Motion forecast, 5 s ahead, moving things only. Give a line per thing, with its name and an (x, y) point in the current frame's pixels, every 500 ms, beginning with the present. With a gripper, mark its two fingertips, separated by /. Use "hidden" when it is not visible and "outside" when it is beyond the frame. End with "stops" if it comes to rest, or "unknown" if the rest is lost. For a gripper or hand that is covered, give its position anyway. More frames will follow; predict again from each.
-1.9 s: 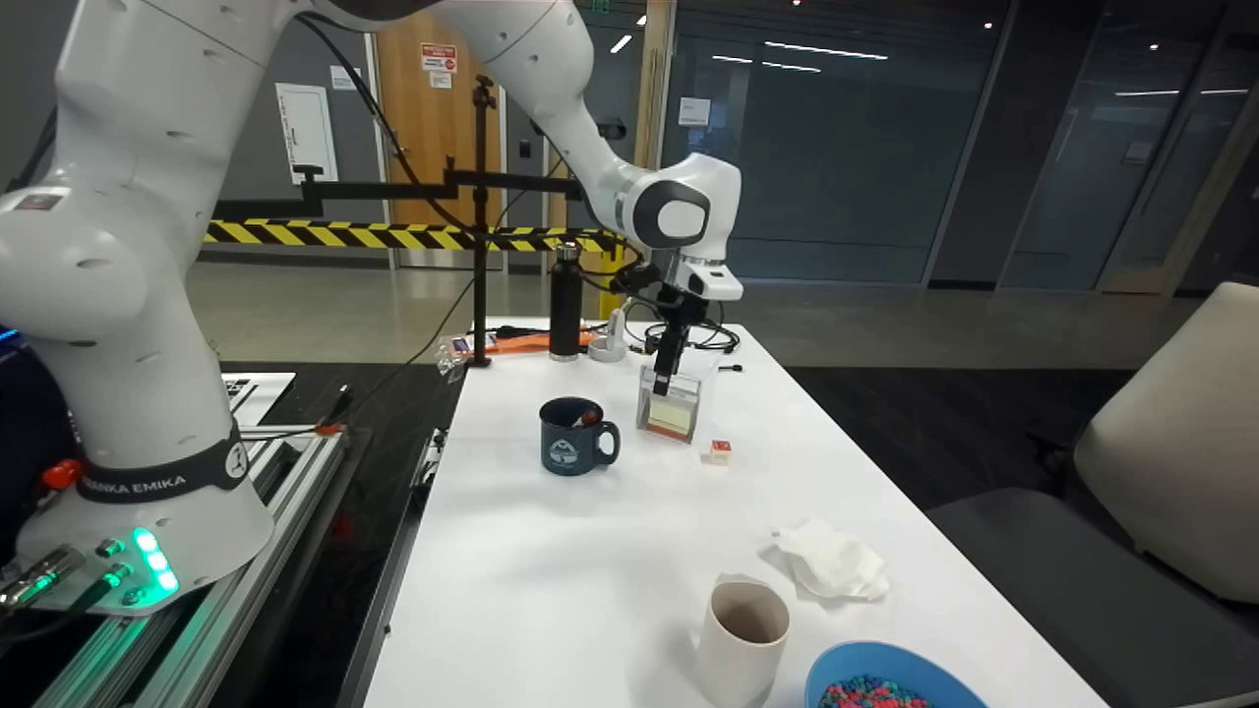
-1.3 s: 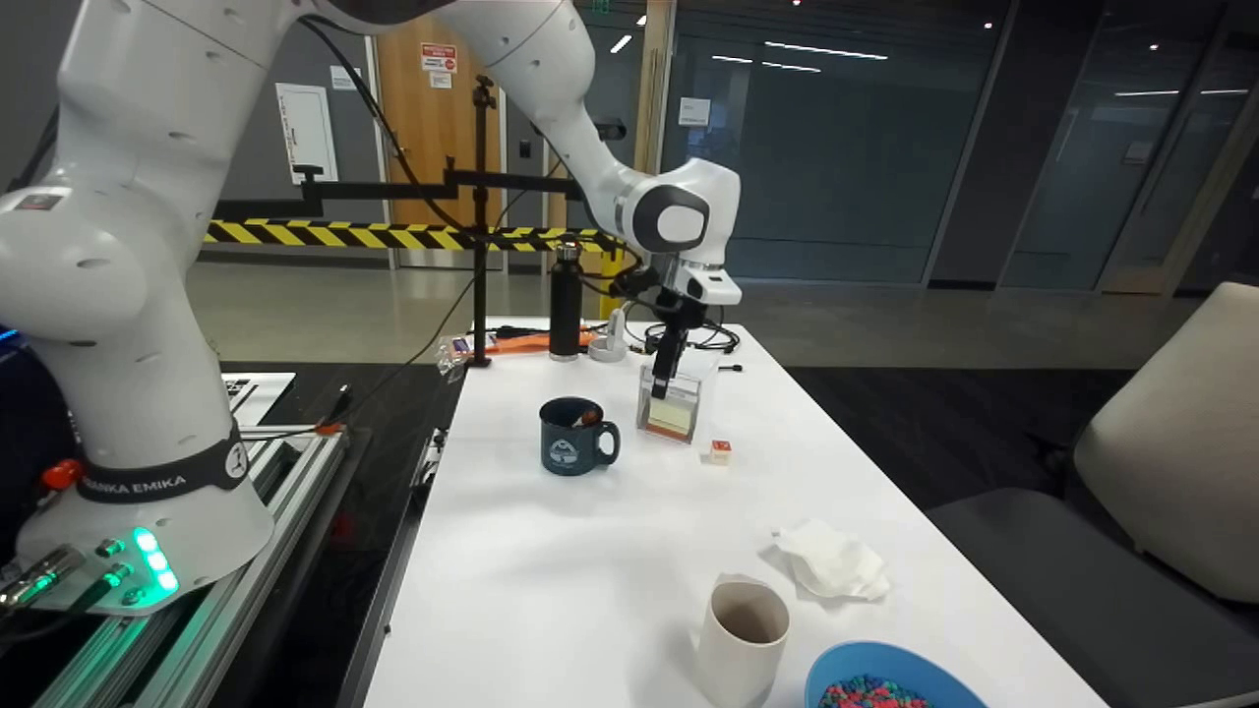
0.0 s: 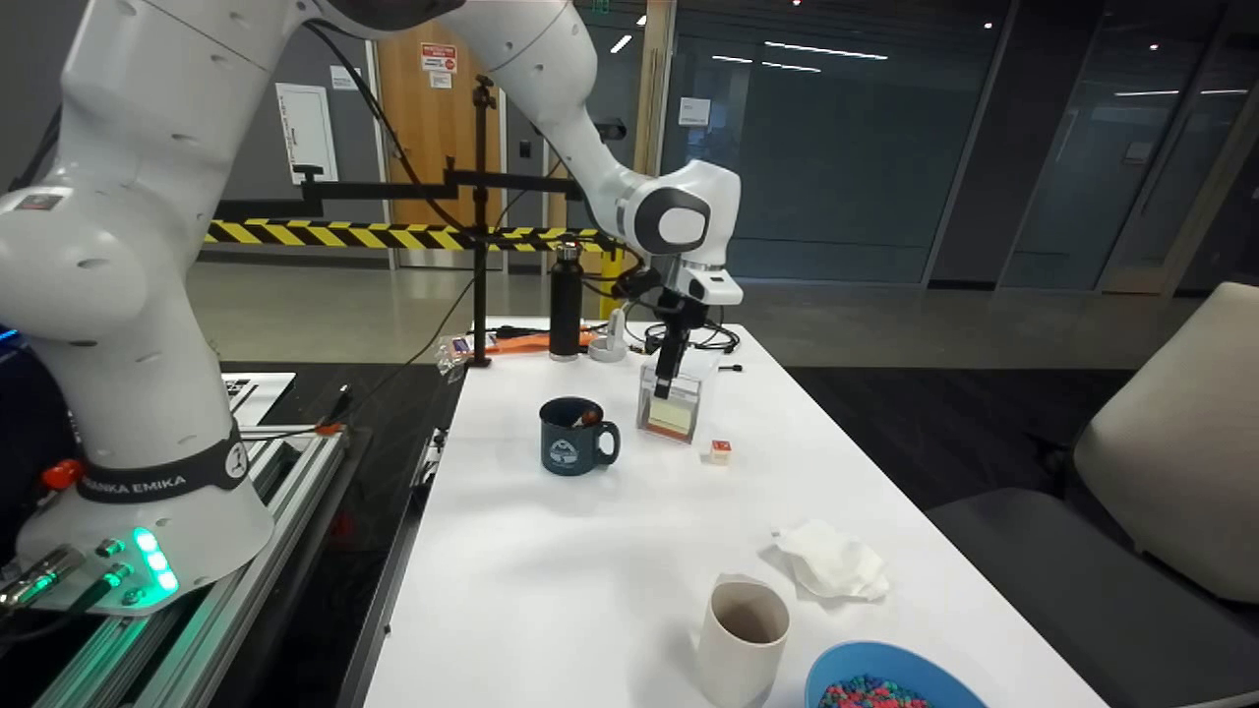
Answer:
gripper: (663, 396)/(673, 377) (664, 396)/(674, 377) (667, 397)/(674, 378) (667, 397)/(670, 388) (667, 395)/(668, 394) (668, 396)/(668, 395) (669, 399)/(669, 398) (671, 402)/(671, 401) (670, 407)/(671, 406) stops

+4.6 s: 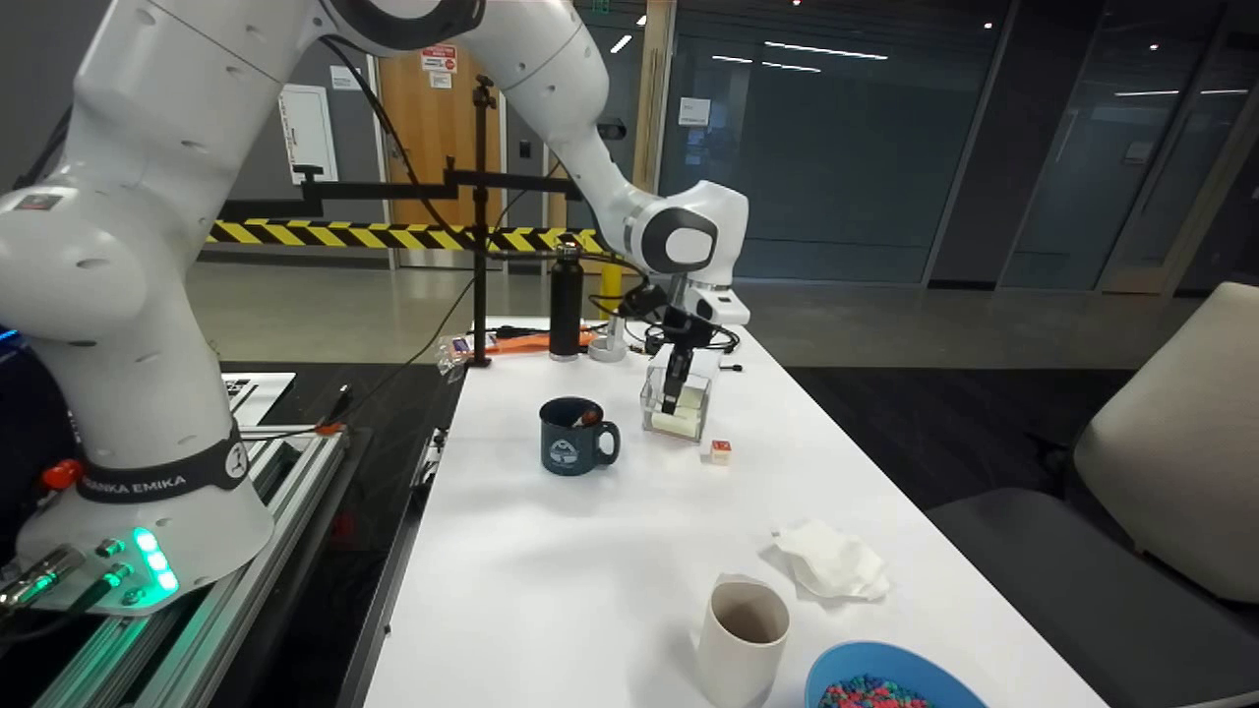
gripper: (669, 412)/(670, 411) (669, 417)/(669, 416) (668, 424)/(668, 423) (666, 429)/(667, 428) (664, 436)/(665, 435) (662, 444)/(663, 442) (661, 450)/(662, 449) (661, 452)/(662, 449) (661, 452)/(668, 438) (666, 442)/(676, 421) (672, 438)/(681, 416)

